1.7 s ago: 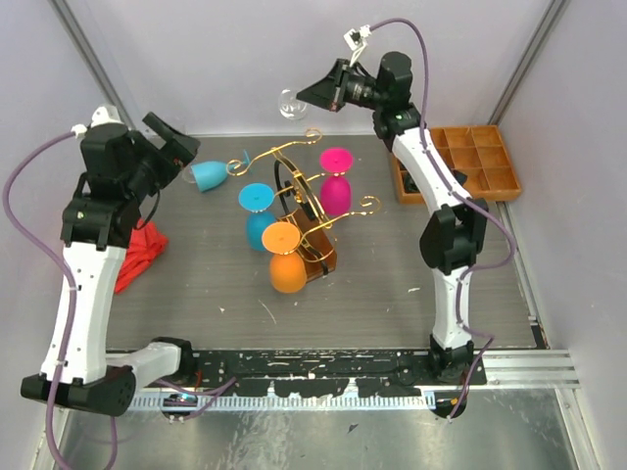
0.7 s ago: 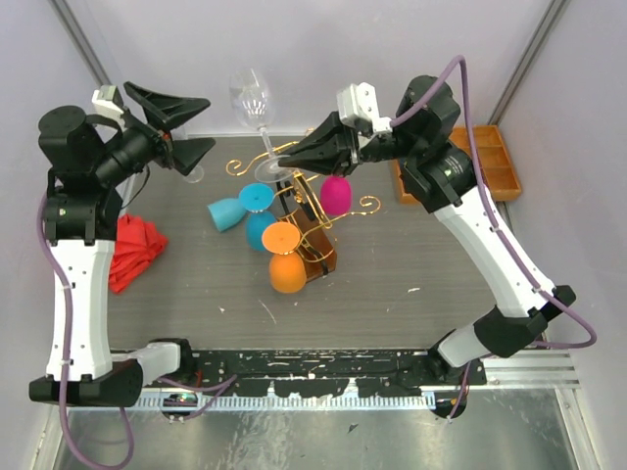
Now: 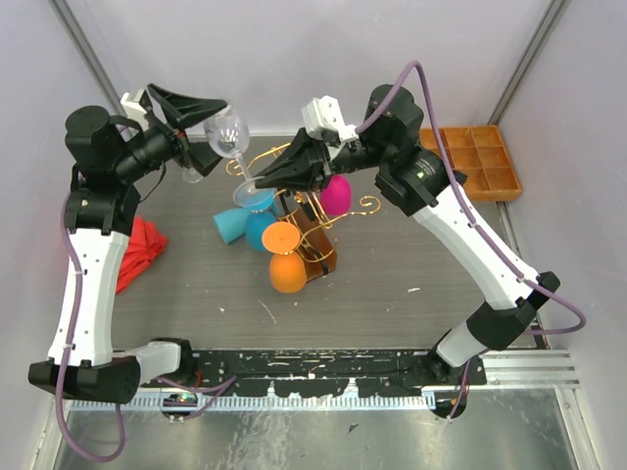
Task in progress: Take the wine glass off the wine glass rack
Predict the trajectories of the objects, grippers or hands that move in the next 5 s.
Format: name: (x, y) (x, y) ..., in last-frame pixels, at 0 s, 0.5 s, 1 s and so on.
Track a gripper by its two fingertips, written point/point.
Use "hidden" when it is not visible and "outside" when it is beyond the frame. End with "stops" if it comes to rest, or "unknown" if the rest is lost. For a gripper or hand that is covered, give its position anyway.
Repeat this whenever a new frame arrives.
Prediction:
clear wine glass: (233, 150) (236, 149) (219, 145) (170, 150) (140, 166) (142, 172) hidden hidden hidden hidden hidden
light blue wine glass: (236, 220) (230, 207) (224, 194) (220, 184) (221, 186) (225, 194) (226, 196) (226, 195) (222, 189) stops
red cloth: (129, 251) (129, 251) (129, 251) (129, 251) (129, 250) (129, 249) (125, 249) (121, 251) stops
robot's left gripper: (235, 141)/(226, 103) (240, 139)/(234, 110) (231, 139)/(227, 112) (152, 142)/(157, 119) (117, 159)/(131, 139) (122, 160)/(142, 145) (126, 150)/(148, 136) (135, 162)/(156, 150) (132, 166)/(152, 153) (130, 173)/(154, 156) (133, 178)/(158, 160)
robot's right gripper: (254, 183)/(254, 180) (254, 182)/(254, 179) (261, 194)/(261, 141) (300, 188)/(316, 133) (296, 199)/(311, 153) (297, 221)/(313, 183) (295, 219)/(312, 182) (293, 221)/(310, 185) (290, 224)/(307, 190) stops

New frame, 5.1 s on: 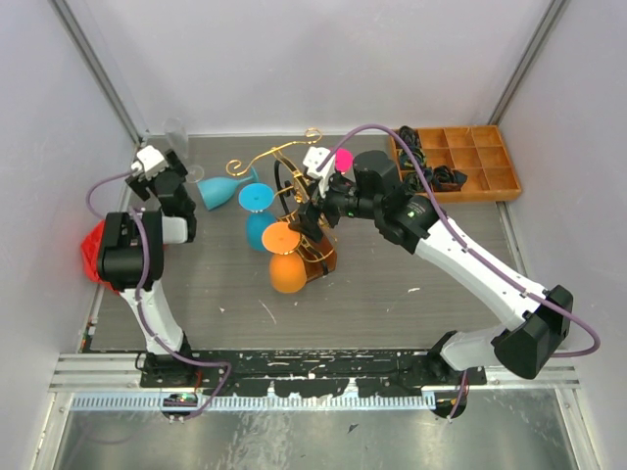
light blue wine glass: (223, 189) (224, 193) (224, 193) (224, 191) (223, 189) (227, 185) (233, 184) (236, 187) (235, 185) (232, 170) (231, 169)
robot's left gripper: (136, 176)/(162, 157) (134, 179)/(160, 155) (149, 201)/(172, 179) (193, 223)/(209, 203) (199, 201)/(213, 184) (206, 188)/(214, 177) (206, 175)/(206, 175) (202, 183)/(207, 177) (213, 200)/(220, 191) (218, 190)/(225, 181) (219, 190)/(225, 181)
robot's right gripper: (290, 225)/(305, 191) (296, 225)/(313, 189) (307, 230)/(324, 194) (306, 231)/(325, 197) (308, 234)/(326, 200) (304, 234)/(322, 200) (302, 232)/(321, 200) (306, 233)/(324, 200) (306, 234)/(324, 201) (303, 236)/(321, 204) (301, 237)/(319, 206)

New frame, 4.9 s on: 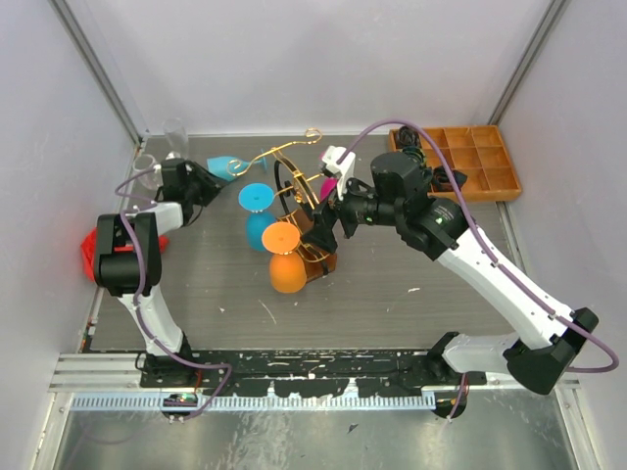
light blue wine glass: (230, 167) (234, 182) (238, 195) (243, 203) (247, 196) (231, 196) (205, 198) (191, 205) (184, 207) (182, 204) (181, 202)
robot's left gripper: (219, 189)/(225, 180) (219, 199)/(226, 190) (217, 204)/(226, 193) (210, 204)/(221, 192) (227, 201)/(232, 195) (229, 183)/(229, 183) (198, 180)/(198, 180) (196, 192)/(196, 192) (189, 188)/(189, 188) (184, 190)/(195, 186) (174, 184)/(188, 179)

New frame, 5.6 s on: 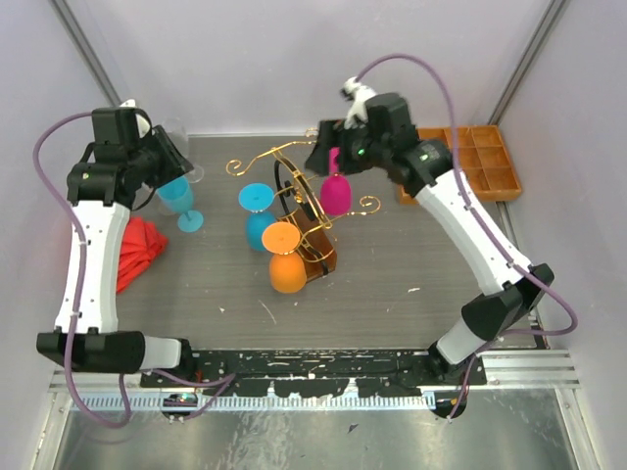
pink wine glass: (335, 185) (335, 185) (335, 185) (341, 180) (340, 170) (350, 172) (346, 172) (374, 153) (435, 174) (506, 225) (514, 247)
robot's left gripper: (179, 171)/(190, 165) (186, 173)/(197, 166) (186, 176)/(197, 168) (187, 179)/(199, 171) (186, 179)/(199, 170) (185, 178)/(199, 169) (187, 180)/(200, 170) (184, 181)/(199, 171) (183, 184)/(199, 174) (192, 197)/(207, 188) (194, 200)/(208, 191)
robot's right gripper: (307, 164)/(335, 160) (346, 144)/(366, 148) (342, 154)/(353, 158) (338, 156)/(344, 158) (338, 161)/(338, 161) (352, 158)/(352, 158) (340, 164)/(340, 164) (345, 138)/(346, 138) (419, 143)/(419, 143) (464, 222)/(464, 222) (471, 248)/(472, 248)

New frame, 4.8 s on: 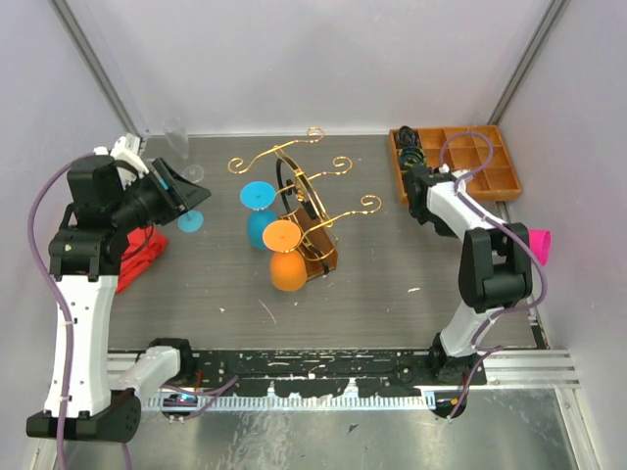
pink wine glass: (516, 242) (509, 257) (502, 252) (487, 245) (473, 238) (468, 238) stops
robot's left gripper: (194, 199)/(208, 191) (195, 200)/(209, 191) (196, 199)/(211, 190) (196, 200)/(211, 191) (196, 200)/(211, 191) (196, 201)/(211, 192) (197, 203)/(212, 195) (198, 203)/(210, 196) (217, 201)/(226, 196) (229, 194)/(240, 188) (236, 192)/(246, 186)
robot's right gripper: (472, 238)/(473, 238) (470, 255)/(470, 255) (467, 254)/(467, 254) (457, 255)/(458, 255) (443, 256)/(447, 253) (404, 242)/(415, 240) (389, 238)/(404, 237) (378, 171)/(409, 178) (364, 137)/(394, 143) (358, 147)/(388, 151) (360, 146)/(390, 151)

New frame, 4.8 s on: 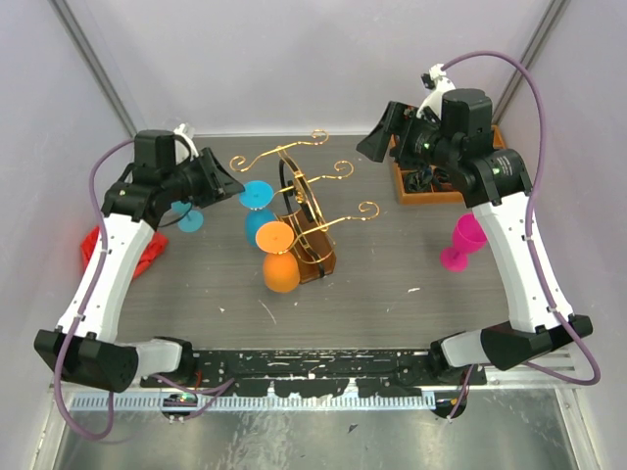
blue wine glass: (259, 216) (252, 213) (246, 210) (245, 210) (237, 210) (244, 212) (254, 188) (253, 168) (251, 159) (233, 167) (201, 209)
orange wine glass: (279, 259) (279, 259) (279, 259) (279, 259) (274, 259) (263, 260) stops
robot's left gripper: (232, 193)/(243, 187) (241, 192)/(249, 187) (254, 183)/(255, 182) (262, 188)/(262, 188) (249, 189)/(249, 189) (256, 194)/(256, 194) (256, 163)/(256, 163) (250, 144)/(250, 144) (248, 141)/(248, 141) (228, 144)/(228, 144) (220, 200)/(220, 200)
robot's right gripper: (359, 147)/(390, 151) (362, 145)/(393, 150) (364, 147)/(395, 152) (365, 148)/(397, 153) (365, 153)/(397, 157) (366, 154)/(399, 158) (367, 157)/(400, 160) (343, 160)/(369, 161) (278, 174)/(292, 172) (275, 168)/(291, 164) (264, 181)/(278, 176)

